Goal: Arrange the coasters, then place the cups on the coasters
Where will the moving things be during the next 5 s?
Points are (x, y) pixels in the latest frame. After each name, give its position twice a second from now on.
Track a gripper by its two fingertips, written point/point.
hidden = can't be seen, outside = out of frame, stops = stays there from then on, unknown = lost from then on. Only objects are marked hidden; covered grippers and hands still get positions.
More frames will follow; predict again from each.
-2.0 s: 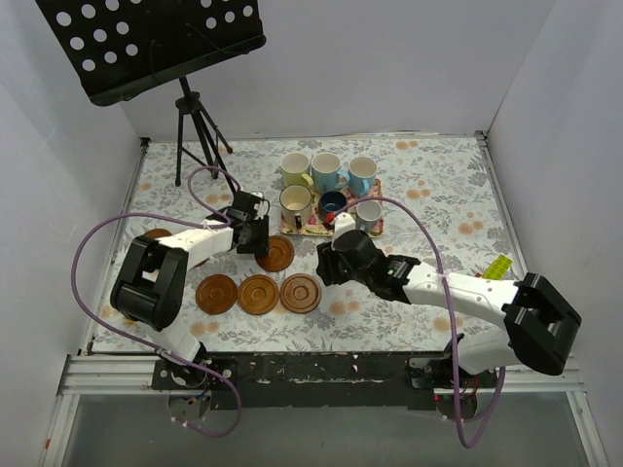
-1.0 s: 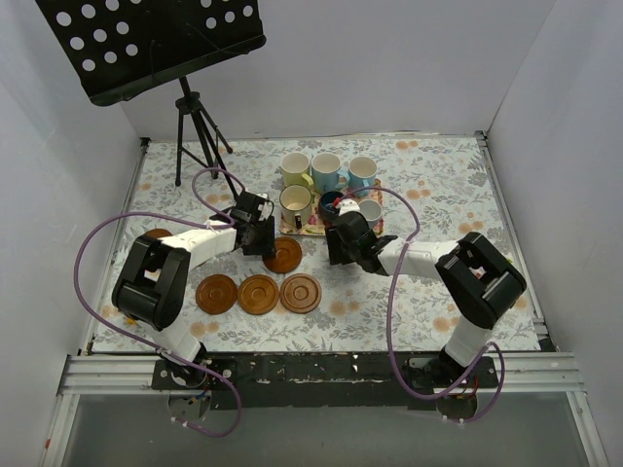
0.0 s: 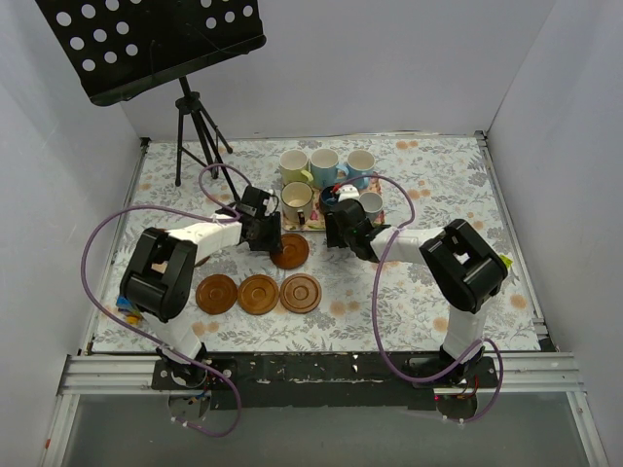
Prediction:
brown wooden coaster: (289, 251) (305, 249) (319, 259) (319, 259) (319, 259) (323, 259) (334, 259) (347, 270) (344, 282) (344, 287) (344, 290)
robot's left gripper: (272, 249)/(282, 249) (288, 247)/(298, 247) (299, 252)/(317, 252) (294, 231)/(322, 234) (234, 209)/(267, 208) stops
robot's right gripper: (330, 234)/(346, 232) (333, 234)/(351, 231) (334, 245)/(352, 241) (330, 256)/(347, 251) (322, 252)/(339, 246) (328, 251)/(338, 247) (343, 253)/(354, 251) (357, 268)/(368, 267) (354, 279)/(365, 278) (354, 286)/(366, 284) (354, 287)/(365, 286)

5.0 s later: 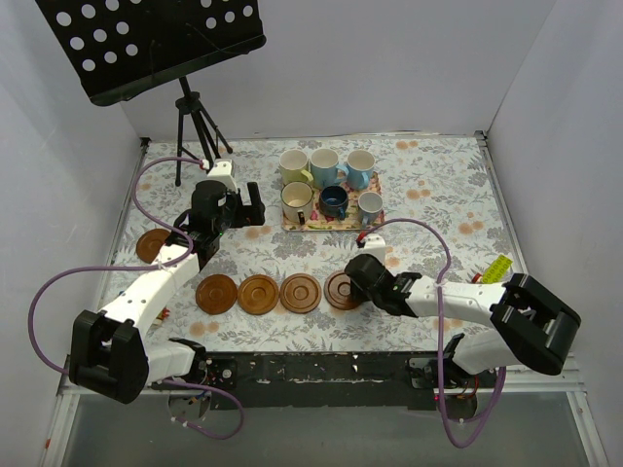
robot's left gripper: (231, 207)/(264, 206) (231, 207)/(264, 206) (231, 207)/(264, 206) (231, 207)/(264, 206) (231, 207)/(264, 206) (232, 207)/(265, 206) (232, 207)/(265, 206) (232, 207)/(265, 206) (232, 207)/(265, 206) (232, 208)/(265, 206) (211, 216)/(244, 209)
robot's right gripper: (354, 288)/(365, 286) (354, 290)/(365, 288) (353, 289)/(364, 288) (353, 290)/(364, 288) (351, 293)/(363, 291) (352, 292)/(363, 290) (352, 291)/(364, 289) (352, 289)/(363, 287) (352, 284)/(363, 282) (350, 283)/(368, 280) (345, 274)/(364, 270)

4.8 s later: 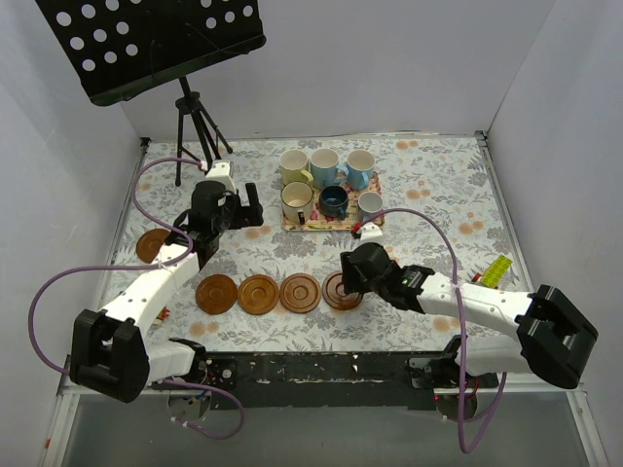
brown wooden coaster: (193, 250) (193, 250) (196, 248) (202, 245) (224, 243) (245, 244) (261, 246) (263, 246) (264, 246) (291, 251) (307, 251)
robot's left gripper: (227, 209)/(261, 207) (194, 242)/(222, 231) (196, 249)/(220, 242) (205, 241)/(214, 239) (233, 241)/(242, 241) (264, 242)/(274, 243) (268, 245)/(287, 246) (237, 235)/(263, 232) (242, 246)/(256, 244) (272, 254)/(283, 253) (287, 255)/(301, 253)
robot's right gripper: (344, 278)/(363, 274) (351, 261)/(369, 258) (352, 263)/(369, 259) (352, 268)/(368, 264) (352, 267)/(368, 263) (351, 269)/(368, 265) (350, 267)/(366, 264) (345, 256)/(360, 253) (344, 258)/(359, 255) (344, 260)/(359, 257) (326, 252)/(343, 247)

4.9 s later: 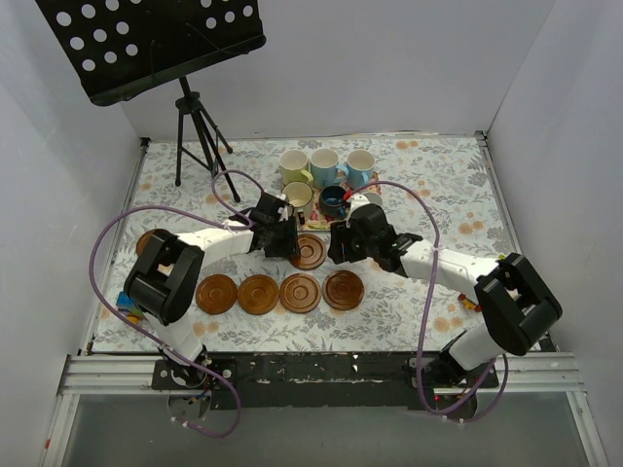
brown wooden coaster: (307, 251) (307, 251) (307, 251) (318, 251) (346, 253) (373, 258) (391, 276) (391, 277) (389, 278) stops
robot's left gripper: (287, 255)/(299, 253) (275, 243)/(301, 242) (234, 225)/(264, 221) (230, 225)/(261, 221) (229, 224)/(260, 220) (230, 222)/(261, 218) (235, 221)/(266, 218) stops
robot's right gripper: (329, 253)/(345, 248) (313, 245)/(330, 238) (311, 247)/(325, 242) (322, 245)/(332, 242) (358, 247)/(369, 246) (384, 256)/(395, 258) (398, 269)/(414, 270) (381, 273)/(396, 273) (374, 272)/(387, 271) (374, 275)/(383, 275) (371, 277)/(380, 277)

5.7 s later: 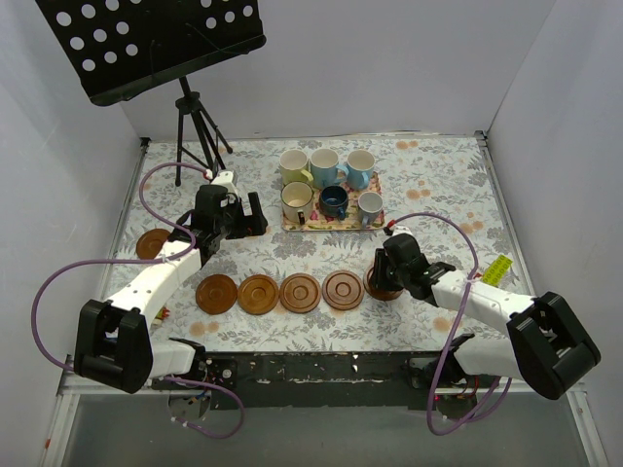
brown wooden coaster: (156, 245) (156, 245) (156, 245) (156, 245) (156, 245) (156, 245) hidden (160, 244) (174, 239) (199, 242) (227, 248)
robot's left gripper: (235, 225)/(266, 222) (236, 225)/(266, 222) (236, 225)/(266, 222) (236, 225)/(266, 222) (235, 225)/(266, 222) (216, 225)/(249, 219) (169, 243)/(199, 227) (150, 244)/(179, 230) (168, 237)/(183, 230) (225, 228)/(236, 226) (247, 243)/(257, 241)
robot's right gripper: (371, 281)/(378, 282) (371, 284)/(378, 284) (371, 287)/(378, 287) (371, 291)/(378, 291) (370, 291)/(380, 292) (364, 277)/(382, 275) (353, 279)/(370, 274) (351, 272)/(369, 267) stops

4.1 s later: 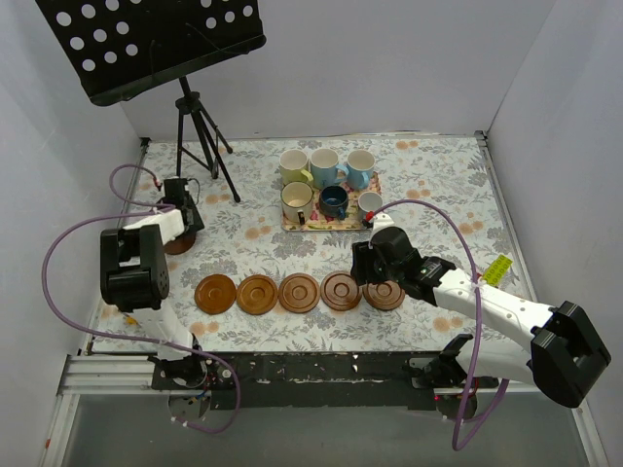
brown wooden coaster: (177, 238) (205, 244) (234, 249) (262, 251) (289, 250) (312, 252) (312, 252) (312, 252) (320, 252) (327, 251) (339, 251)
robot's left gripper: (184, 234)/(196, 229) (233, 229)/(244, 227) (250, 246)/(261, 245) (271, 249)/(282, 249) (299, 249)/(307, 250) (311, 251)/(323, 252) (276, 217)/(304, 218) (228, 211)/(260, 207) stops
robot's right gripper: (352, 272)/(369, 267) (352, 269)/(370, 265) (355, 272)/(372, 268) (355, 272)/(372, 269) (356, 272)/(373, 269) (358, 271)/(378, 267) (337, 249)/(357, 244) (325, 253)/(343, 247) (316, 252)/(334, 247) (319, 246)/(334, 242) (346, 246)/(360, 244)

